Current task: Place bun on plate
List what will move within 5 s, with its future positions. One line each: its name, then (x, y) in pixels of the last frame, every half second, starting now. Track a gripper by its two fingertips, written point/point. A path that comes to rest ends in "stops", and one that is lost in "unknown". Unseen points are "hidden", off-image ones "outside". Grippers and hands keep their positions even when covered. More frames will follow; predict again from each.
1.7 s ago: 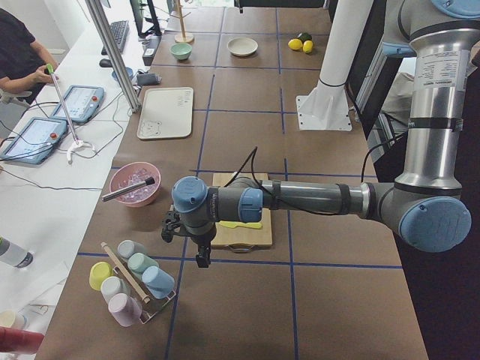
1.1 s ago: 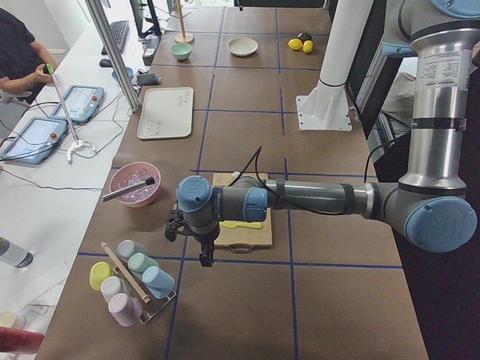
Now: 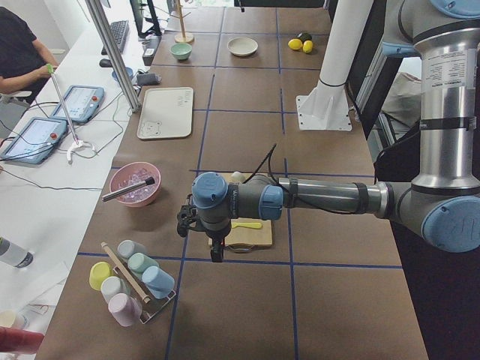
cream round plate: (242, 47) (242, 47) (242, 47) (242, 47) (242, 47) (242, 47) (241, 47) (239, 47) (234, 47) (232, 62) (231, 84)
robot's right gripper: (245, 13)/(243, 8) (243, 14)/(242, 9) (237, 25)/(238, 20) (237, 35)/(239, 31) (240, 41)/(241, 37) (241, 43)/(242, 38) (241, 43)/(242, 41) (243, 42)/(243, 41) (242, 40)/(242, 40) (232, 53)/(232, 53) (233, 80)/(233, 80)

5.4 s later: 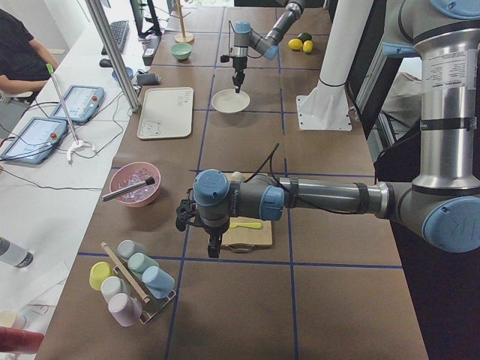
small white bun: (239, 178) (239, 178) (239, 178) (239, 178) (239, 178) (239, 178) (239, 178) (239, 178) (239, 178) (239, 178) (237, 163)
robot's left gripper: (216, 252)/(221, 226) (217, 254)/(221, 228) (217, 253)/(221, 227) (213, 247)/(219, 221) (218, 216)/(226, 194) (226, 188)/(235, 171) (232, 183)/(243, 168) (234, 184)/(245, 170) (232, 185)/(243, 171) (234, 185)/(241, 175) (236, 178)/(238, 175)
robot's right gripper: (238, 94)/(238, 94) (241, 97)/(241, 96) (241, 96)/(241, 96) (235, 91)/(239, 89) (229, 70)/(235, 68) (229, 63)/(232, 59) stops

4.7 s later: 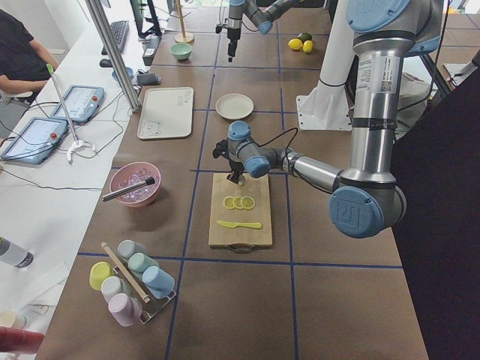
small white bun: (239, 178) (236, 153) (233, 127) (234, 115) (236, 108) stops
robot's left gripper: (235, 183)/(239, 178) (234, 168)/(236, 165) (233, 130)/(234, 127) (233, 109)/(233, 106) (236, 107)/(237, 104) (236, 108)/(236, 105) (234, 109)/(234, 105) (233, 111)/(234, 99) (233, 110)/(234, 97) (229, 132)/(233, 119) (219, 175)/(229, 159)
robot's right gripper: (231, 62)/(234, 58) (232, 61)/(235, 56) (235, 59)/(237, 54) (236, 58)/(238, 53) (236, 58)/(238, 53) (236, 58)/(238, 53) (236, 58)/(238, 53) (236, 58)/(238, 53) (235, 53)/(237, 48) (233, 36)/(234, 31) (238, 23)/(237, 17)

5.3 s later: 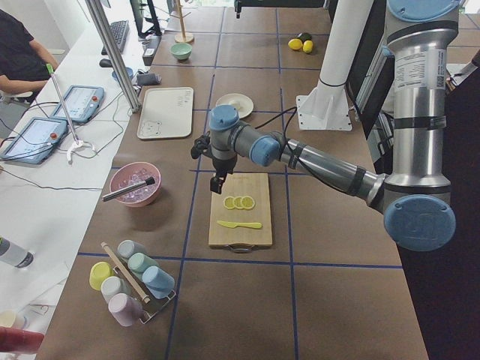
robot's left gripper: (218, 203)/(230, 183) (219, 240)/(229, 215) (223, 264)/(232, 239) (224, 272)/(232, 246) (222, 259)/(226, 232) (222, 254)/(224, 228) (223, 253)/(226, 227) (228, 256)/(231, 230) (229, 259)/(232, 233) (228, 265)/(231, 238) (225, 263)/(229, 237)
robot's right gripper: (240, 18)/(238, 12) (240, 16)/(239, 10) (241, 13)/(240, 8) (244, 15)/(243, 9) (247, 16)/(245, 10) (247, 10)/(245, 4) stops

